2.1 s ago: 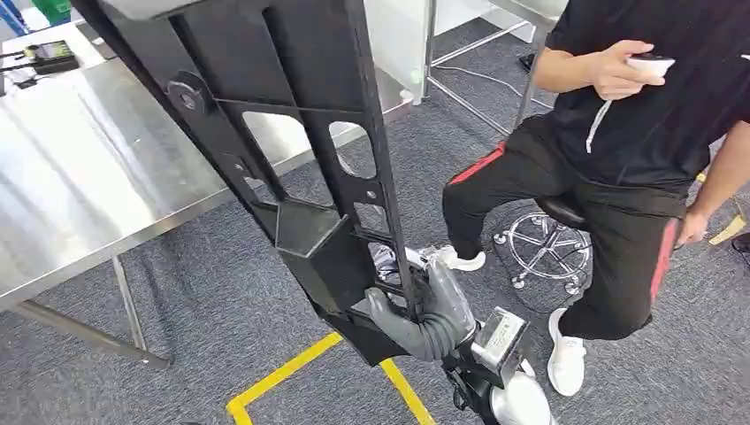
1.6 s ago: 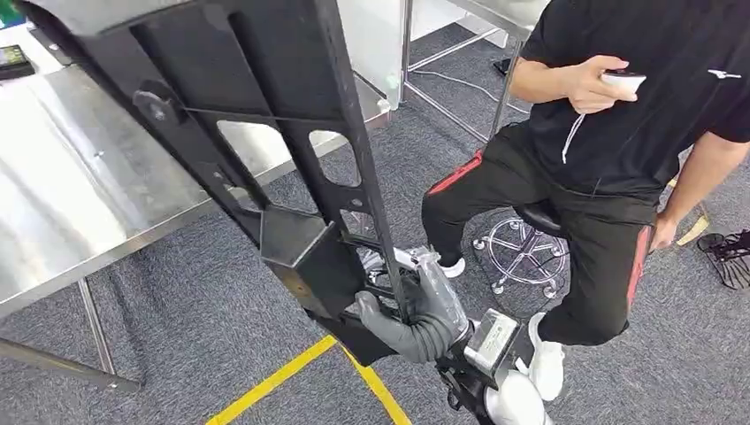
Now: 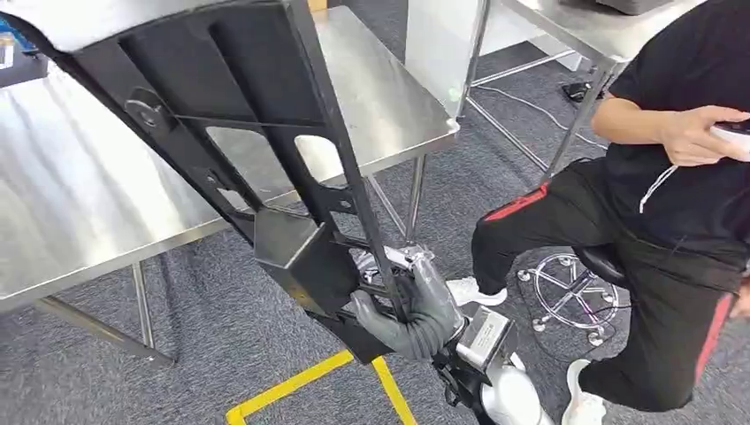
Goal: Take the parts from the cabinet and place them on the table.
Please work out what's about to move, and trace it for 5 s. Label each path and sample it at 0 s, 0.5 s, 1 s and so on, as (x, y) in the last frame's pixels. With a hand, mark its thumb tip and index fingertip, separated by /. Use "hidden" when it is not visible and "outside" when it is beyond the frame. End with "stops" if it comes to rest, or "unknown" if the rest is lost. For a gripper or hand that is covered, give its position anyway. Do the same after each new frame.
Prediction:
black plastic license plate bracket: (267, 170) (257, 176) (256, 175) (253, 172) (250, 169) (242, 168) (217, 168) (204, 171) (247, 171) (299, 190) (306, 216)
gray five-fingered robot hand: (355, 294)/(377, 269) (352, 298)/(375, 271) (352, 297)/(374, 271) (350, 294)/(372, 268) (348, 292)/(371, 266) (345, 291)/(364, 263) (322, 263)/(328, 233) (294, 217)/(284, 186) (298, 198)/(285, 173) (311, 201)/(313, 166) (304, 207)/(324, 156)
left hand of person in black: (748, 116)/(748, 156) (748, 146)/(748, 186) outside outside outside outside outside outside outside outside outside

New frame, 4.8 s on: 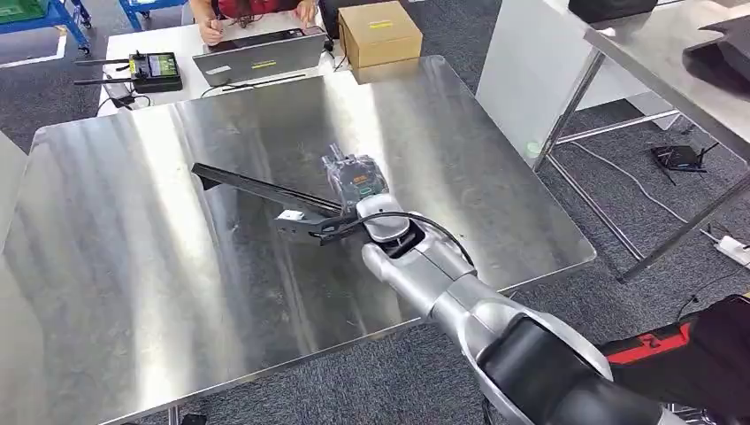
black plastic license plate bracket: (307, 207) (305, 229) (308, 228) (311, 227) (311, 227) (311, 227) (314, 228) (308, 216) (301, 196) (294, 170) (315, 144)
gray five-fingered robot hand: (307, 209)/(325, 158) (299, 203)/(323, 151) (298, 190)/(325, 137) (293, 162)/(322, 107) (502, 137)/(384, 20) (697, 295)/(535, 109) (737, 342)/(596, 142) (745, 354)/(613, 146) (745, 356)/(618, 144) (745, 357)/(621, 142) (708, 344)/(608, 153)
left hand of person in red: (218, 22)/(223, 34) (218, 22)/(223, 34) (217, 22)/(222, 33) (217, 21)/(221, 33) (219, 20)/(224, 32) (218, 22)/(223, 33) (220, 24)/(225, 36) (221, 23)/(226, 35) (220, 19)/(225, 30) (218, 11)/(223, 20) (238, 0)/(241, 6)

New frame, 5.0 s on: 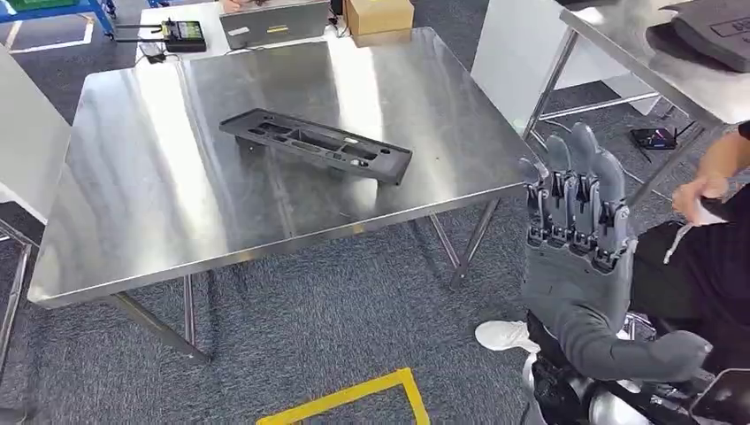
black plastic license plate bracket: (315, 144) (305, 123) (333, 97) (315, 83) (305, 67) (233, 73) (161, 80) (90, 98) (20, 124) hidden hidden
white VR controller: (707, 210) (592, 208) hidden hidden hidden hidden hidden hidden hidden hidden hidden
gray five-fingered robot hand: (708, 344)/(608, 153) (506, 282)/(537, 228) (518, 411)/(536, 389) outside outside outside outside outside outside outside outside
left hand of person in black: (708, 196)/(696, 224) (585, 209)/(579, 205) (599, 203)/(592, 201) (581, 173)/(574, 171) (555, 154)/(548, 154) (491, 142)/(484, 142) (428, 129)/(421, 130) (367, 116)/(361, 118) (309, 103)/(303, 106) (243, 115)/(238, 119) (185, 133)/(180, 138)
right hand of person in black: outside outside outside outside (718, 267)/(727, 271) (651, 211)/(659, 215) (585, 155)/(591, 159) (521, 132)/(527, 134) (459, 130)/(466, 131) (394, 121)/(400, 122) (341, 114)/(346, 115)

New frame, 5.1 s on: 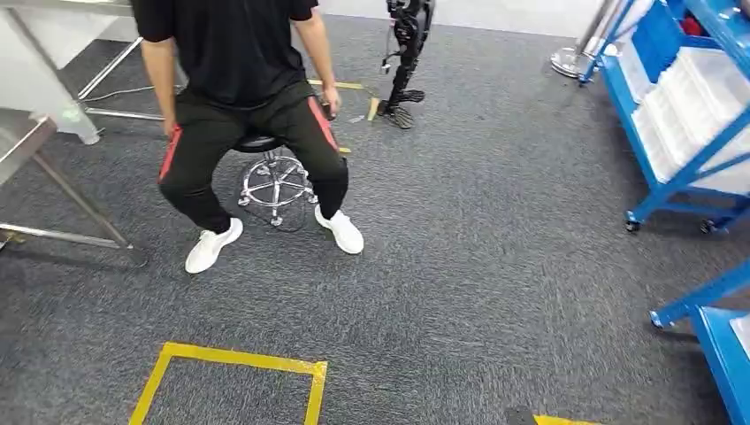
left hand of person in black: (173, 136)/(169, 142) (103, 165)/(98, 170) (38, 193)/(32, 200) outside outside outside outside outside outside outside outside
right hand of person in black: (332, 113)/(336, 114) (268, 119)/(274, 121) (206, 137)/(212, 137) (139, 165)/(146, 164) outside outside outside outside outside outside outside
second robot's gray hand: outside outside outside outside outside outside outside outside outside (743, 315)/(724, 337) (735, 299)/(715, 327)

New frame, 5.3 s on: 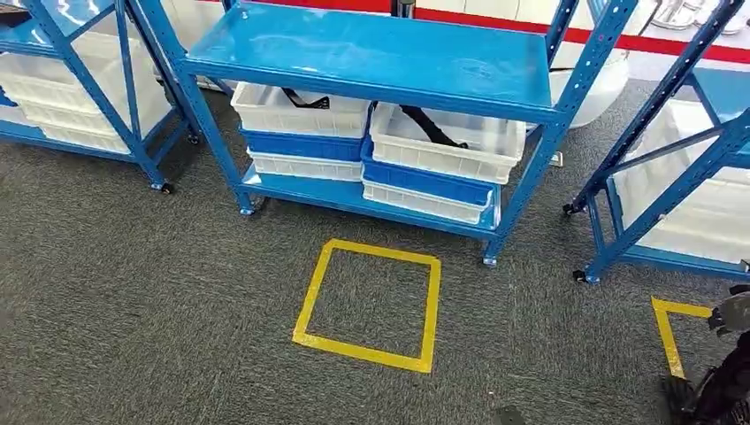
second robot's gray hand: (731, 290)/(709, 320) (700, 290)/(679, 323) (725, 315)/(704, 348) (705, 318)/(684, 351) (746, 343)/(725, 375) (741, 342)/(720, 375) (743, 346)/(724, 375) (747, 344)/(732, 367) (746, 304)/(728, 333) (696, 257)/(682, 288) (644, 215)/(634, 247)

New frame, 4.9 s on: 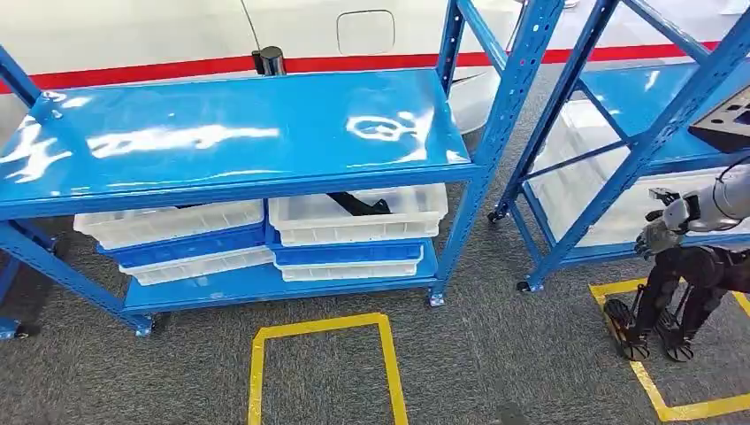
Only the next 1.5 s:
black perforated plastic panel: (734, 117) (724, 96) (720, 94) (701, 85)
second robot's gray hand: (647, 217)/(636, 249) (633, 208)/(623, 238) (636, 205)/(626, 237) (622, 208)/(612, 241)

